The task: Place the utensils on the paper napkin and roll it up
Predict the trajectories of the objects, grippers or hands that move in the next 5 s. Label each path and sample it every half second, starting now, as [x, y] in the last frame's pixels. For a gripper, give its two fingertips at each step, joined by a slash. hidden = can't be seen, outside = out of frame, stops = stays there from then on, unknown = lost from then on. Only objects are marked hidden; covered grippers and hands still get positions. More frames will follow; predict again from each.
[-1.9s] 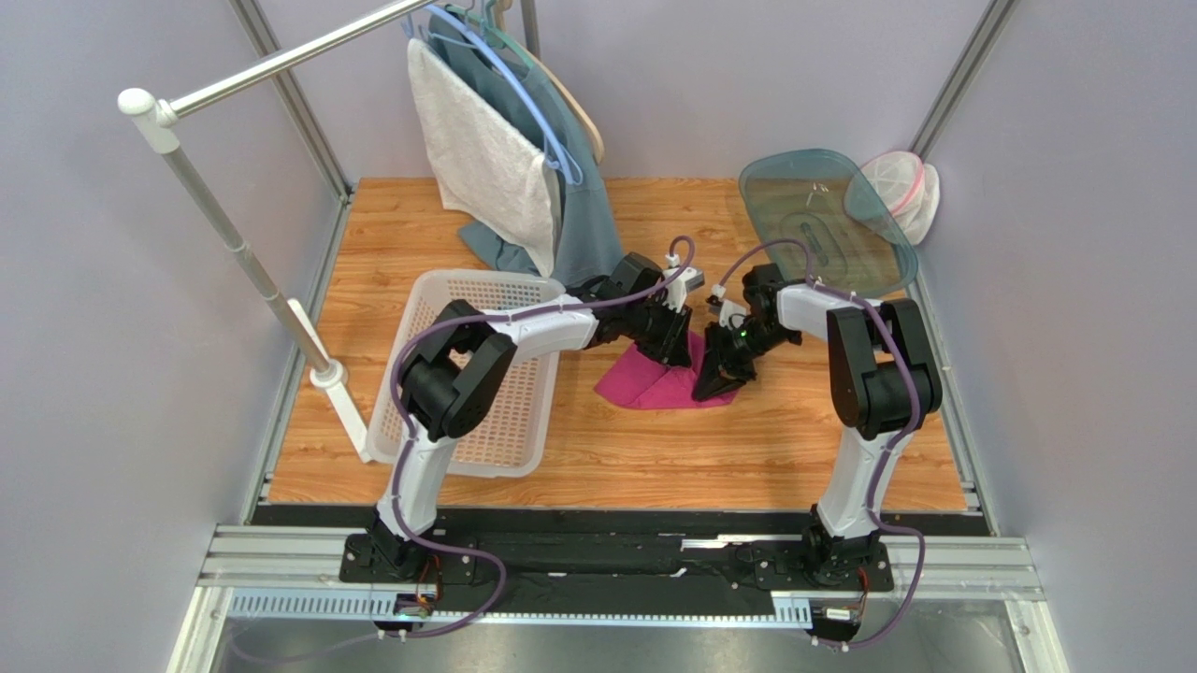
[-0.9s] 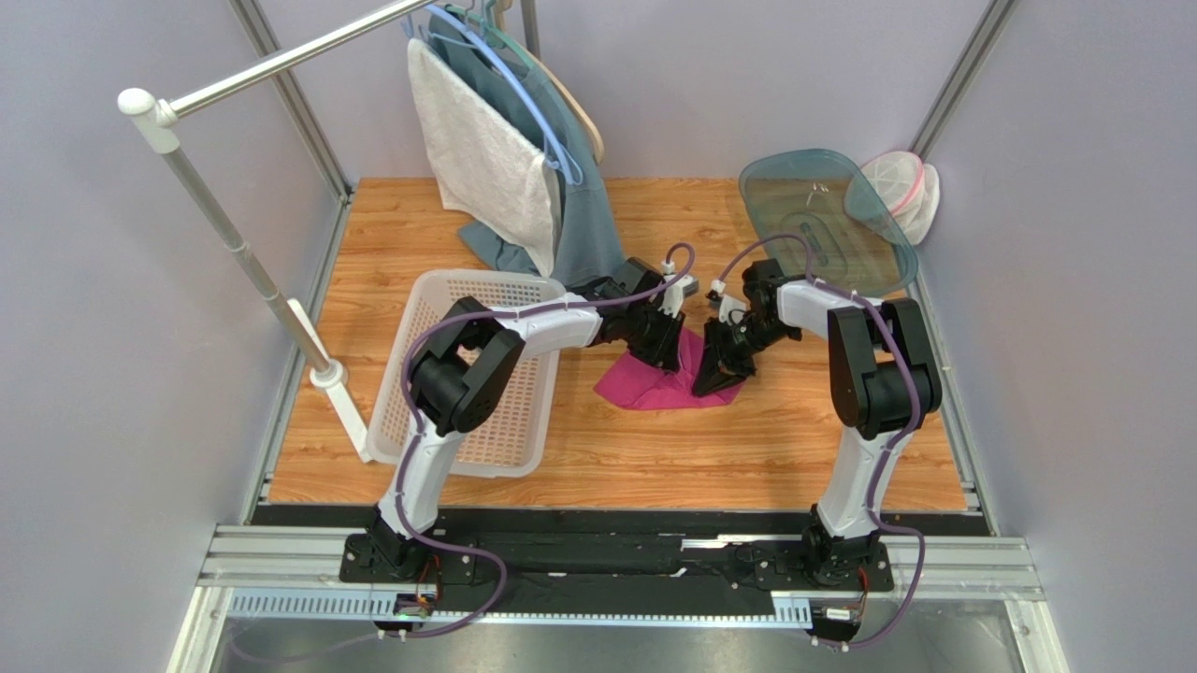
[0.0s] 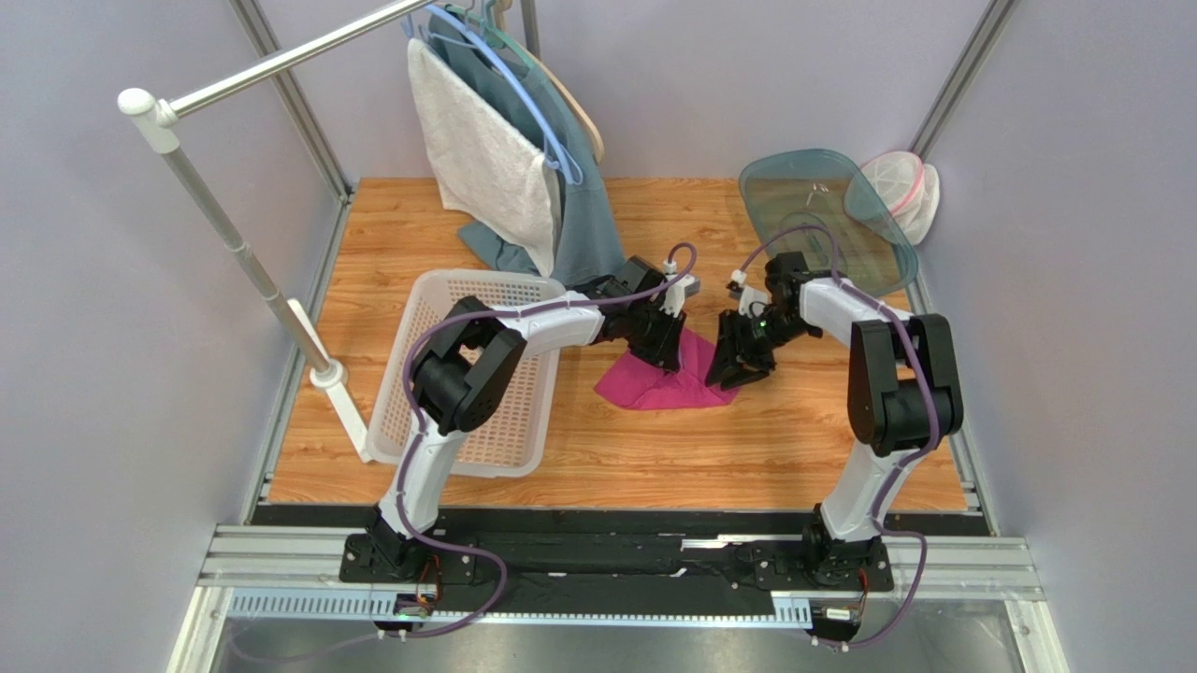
robot's left gripper: [677, 368]/[679, 369] [677, 368]/[679, 369] [677, 368]/[679, 369] [677, 368]/[679, 369] [677, 368]/[679, 369] [677, 368]/[679, 369] [677, 368]/[679, 369] [677, 363]/[683, 366] [651, 389]/[655, 391] stops
robot's right gripper: [707, 383]/[720, 387] [728, 373]/[765, 383] [708, 365]/[734, 380] [697, 369]/[710, 383] [711, 373]/[722, 382] [707, 371]/[707, 371] [685, 378]/[685, 378] [685, 381]/[685, 381] [685, 380]/[685, 380] [681, 376]/[681, 376] [666, 373]/[666, 373]

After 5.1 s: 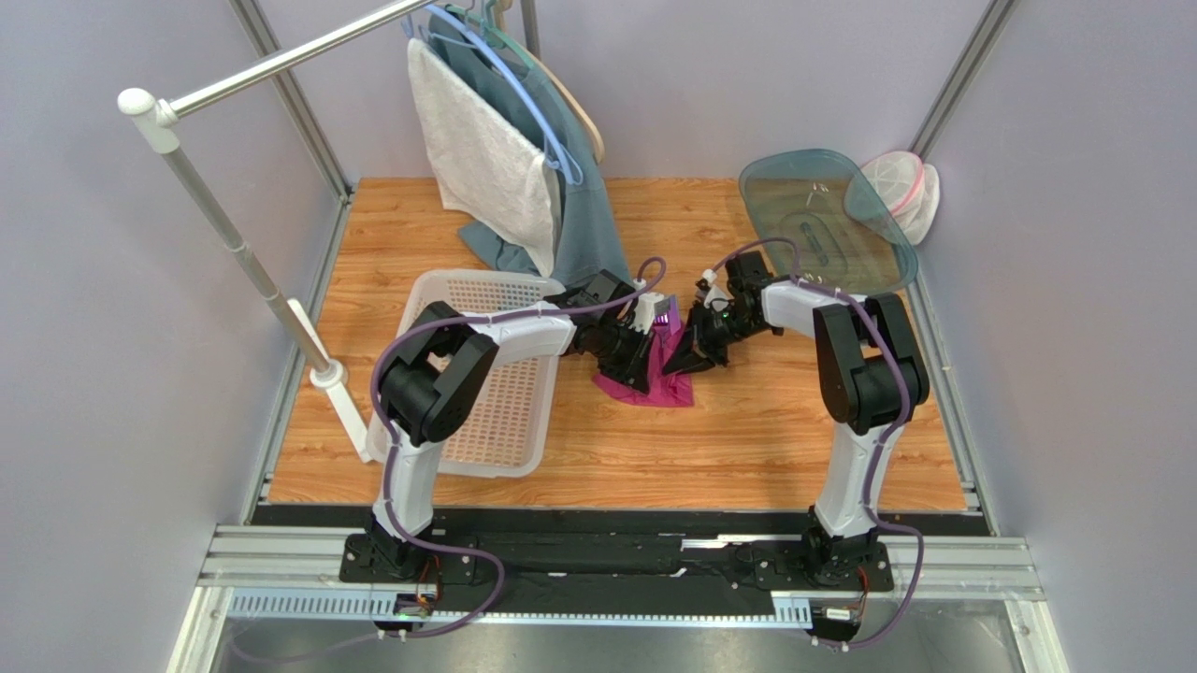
magenta paper napkin: [649, 372] [647, 372] [647, 372] [647, 372] [649, 372] [649, 372] [649, 372] [650, 372] [651, 374] [656, 381] [684, 385]
iridescent purple knife: [671, 342] [669, 342] [668, 342] hidden hidden hidden hidden [670, 344] [668, 344] [666, 351] [697, 353]
dark metal fork: [662, 344] [660, 344] [656, 342] [656, 342] [656, 342] [656, 342] [656, 342] [656, 342] [656, 342] [660, 351] [691, 353]
robot's left gripper: [648, 392]/[648, 392] [649, 392]/[650, 392] [635, 381]/[646, 388] [667, 364]/[671, 372] [662, 372]/[662, 374] [660, 381]/[660, 381] [655, 388]/[655, 388] [657, 391]/[657, 391] [659, 393]/[659, 393] [634, 362]/[637, 367] [672, 367]/[677, 371]
robot's right gripper: [663, 372]/[663, 372] [656, 375]/[657, 375] [641, 363]/[657, 378] [640, 364]/[655, 378] [641, 366]/[654, 378] [642, 367]/[654, 378] [645, 367]/[653, 374] [654, 336]/[655, 337] [655, 362]/[655, 362] [664, 368]/[664, 368] [693, 370]/[693, 370]

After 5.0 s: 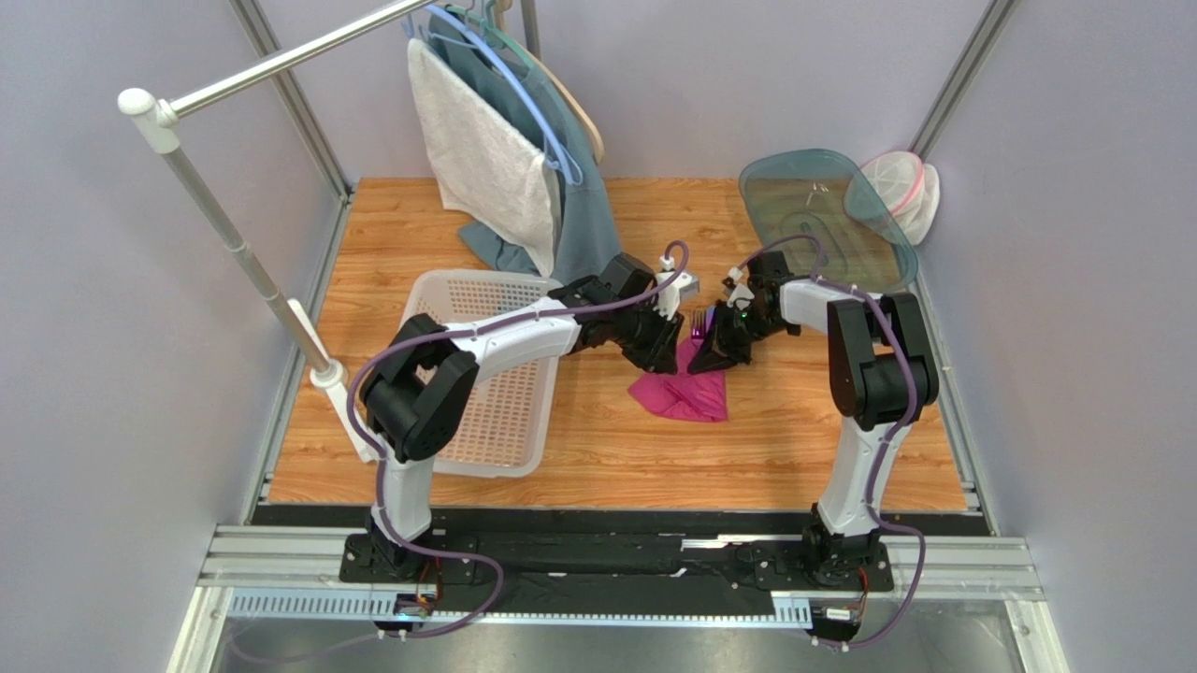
magenta paper napkin: [685, 385] [685, 384] [679, 382] [677, 381] [666, 384] [646, 390] stops
robot's left gripper: [672, 367]/[677, 371] [695, 377]/[697, 379] [671, 386]/[671, 386] [666, 388]/[666, 388] [662, 389]/[662, 389] [632, 396]/[633, 397] [643, 390]/[643, 390] [646, 391]/[646, 391] [646, 391]/[646, 391] [656, 389]/[656, 389] [660, 391]/[660, 391]
robot's right gripper: [693, 370]/[693, 370] [695, 368]/[695, 368] [689, 361]/[695, 365] [691, 345]/[697, 348] [685, 373]/[686, 374] [654, 379]/[654, 379] [653, 380]/[653, 380] [658, 366]/[663, 367] stops

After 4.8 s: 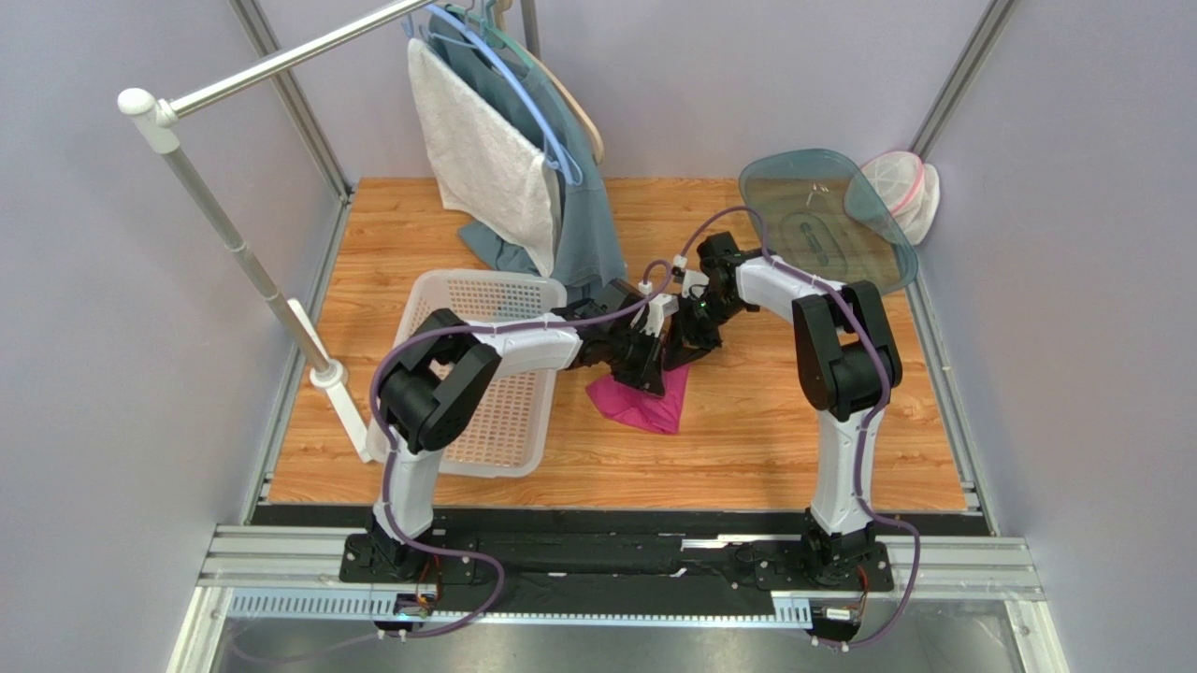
robot's left gripper: [663, 392]/[663, 392] [659, 392]/[659, 392] [659, 391]/[659, 391] [658, 391]/[658, 391] [658, 391]/[658, 391] [655, 390]/[658, 391] [648, 398]/[651, 400] [655, 397]/[657, 403] [658, 411]/[658, 416] stops

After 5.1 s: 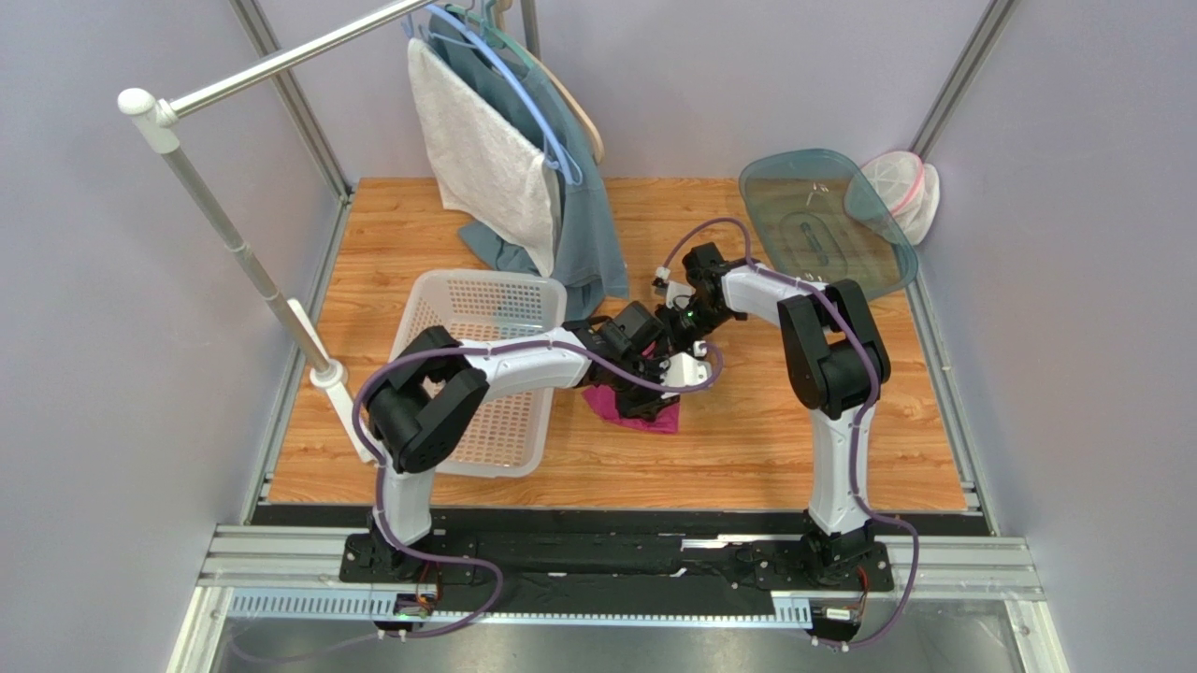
robot's left gripper: [654, 414]/[654, 421] [656, 418]/[657, 423] [660, 419]/[660, 422] [660, 418]/[661, 423] [662, 418]/[662, 422] [658, 415]/[659, 425] [648, 404]/[649, 413] [658, 410]/[659, 414] [648, 411]/[651, 423] [604, 388]/[624, 401] [594, 394]/[620, 399]

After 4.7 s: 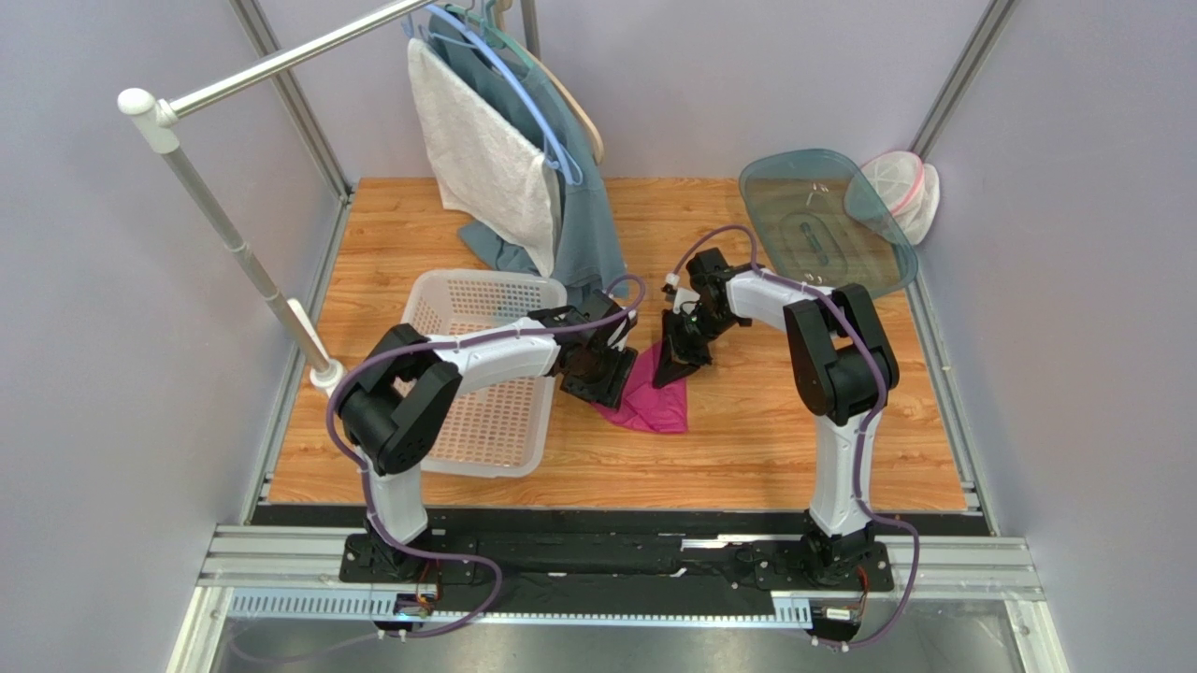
robot's left gripper: [590, 397]/[617, 406] [616, 393]/[635, 396] [636, 381]/[659, 384] [625, 385]/[639, 386] [629, 395]/[635, 395] [608, 382]/[628, 382] [583, 401]/[620, 401] [615, 394]/[646, 390] [638, 381]/[665, 379] [626, 393]/[642, 391] [633, 395]/[636, 395]

